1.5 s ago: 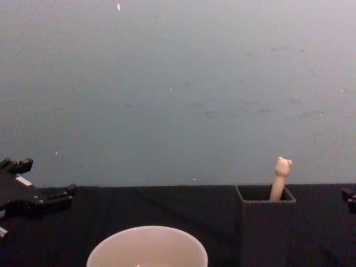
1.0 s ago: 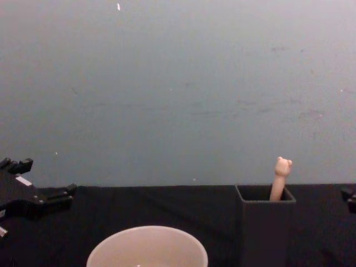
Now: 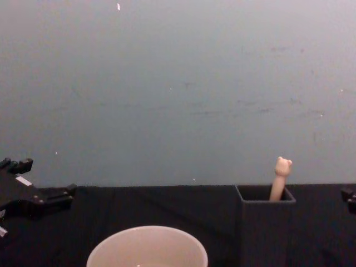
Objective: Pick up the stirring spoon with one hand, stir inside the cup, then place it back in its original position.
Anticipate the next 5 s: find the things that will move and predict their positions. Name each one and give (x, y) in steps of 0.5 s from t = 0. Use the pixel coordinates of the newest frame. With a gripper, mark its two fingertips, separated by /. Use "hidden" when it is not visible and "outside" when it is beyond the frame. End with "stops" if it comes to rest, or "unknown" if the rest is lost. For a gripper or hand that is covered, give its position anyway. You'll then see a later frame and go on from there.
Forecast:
robot's right gripper: (347, 193)/outside (348, 193)/outside (340, 179)/outside (327, 183)/outside (298, 190)/(332, 182) (270, 180)/(304, 171) (260, 178)/(294, 169) (259, 180)/(294, 170) (261, 178)/(292, 170) (270, 176)/(284, 172) (275, 175)/(282, 173)

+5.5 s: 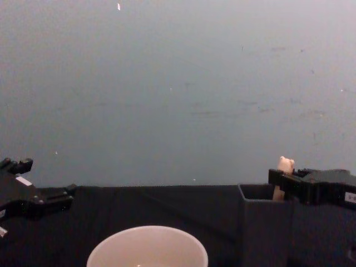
spoon with bear-shaped handle: (273, 214) (269, 196) (273, 168) (280, 137) (284, 108) (248, 114) (202, 144) (180, 183) (174, 205) (168, 213) (162, 221)
robot's right gripper: (274, 175)/(282, 173) (269, 157)/(276, 153) (273, 123)/(281, 120) (282, 91)/(290, 89) (286, 60)/(294, 58) (245, 68)/(253, 65) (193, 92)/(201, 88) (173, 134)/(181, 127) (167, 166)/(175, 158) (155, 175)/(164, 166) (147, 182)/(155, 173)

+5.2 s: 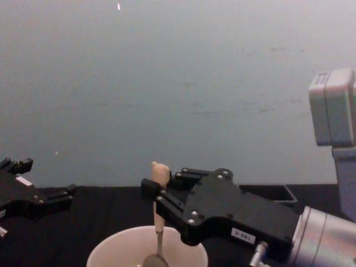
spoon with bear-shaped handle: (159, 224) (173, 230) (177, 237) (159, 244) (146, 237) (155, 232) (167, 232) (153, 234) (138, 235) (145, 226) (161, 219)
robot's right gripper: (148, 185)/(156, 176) (163, 186)/(172, 178) (170, 199)/(178, 189) (144, 202)/(153, 192) (128, 197)/(137, 188) (143, 188)/(152, 181) (158, 193)/(166, 186) (142, 203)/(151, 194) (119, 197)/(129, 188) (127, 180)/(136, 173) (150, 178)/(159, 172)

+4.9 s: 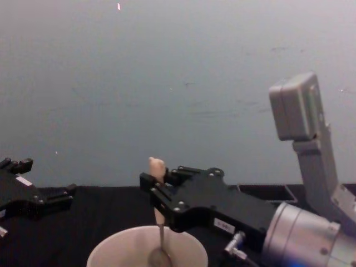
spoon with bear-shaped handle: (160, 217) (166, 225) (149, 238) (129, 232) (144, 216) (163, 224) (165, 219) (183, 158) (224, 107) (273, 104) (294, 111)
robot's right gripper: (146, 179)/(155, 172) (153, 185)/(162, 179) (134, 196)/(144, 189) (113, 190)/(124, 183) (129, 177)/(138, 171) (150, 185)/(158, 178) (151, 179)/(160, 173) (171, 109)/(180, 105) (211, 52)/(219, 49) (264, 53)/(271, 51) (287, 60)/(292, 59)

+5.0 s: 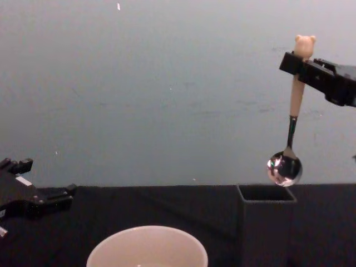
spoon with bear-shaped handle: (294, 111) (282, 123) (276, 128) (269, 142) (261, 169) (259, 195) (258, 208) (259, 216) (261, 214) (270, 215) (271, 215)
robot's right gripper: (287, 60)/(292, 59) (275, 78)/(280, 76) (267, 79)/(272, 78) (261, 94)/(266, 91) (253, 127)/(259, 124) (249, 155)/(254, 152) (248, 162)/(254, 159) (242, 162)/(256, 154) (237, 166)/(262, 151) (242, 147)/(269, 133) (293, 101)/(328, 94)

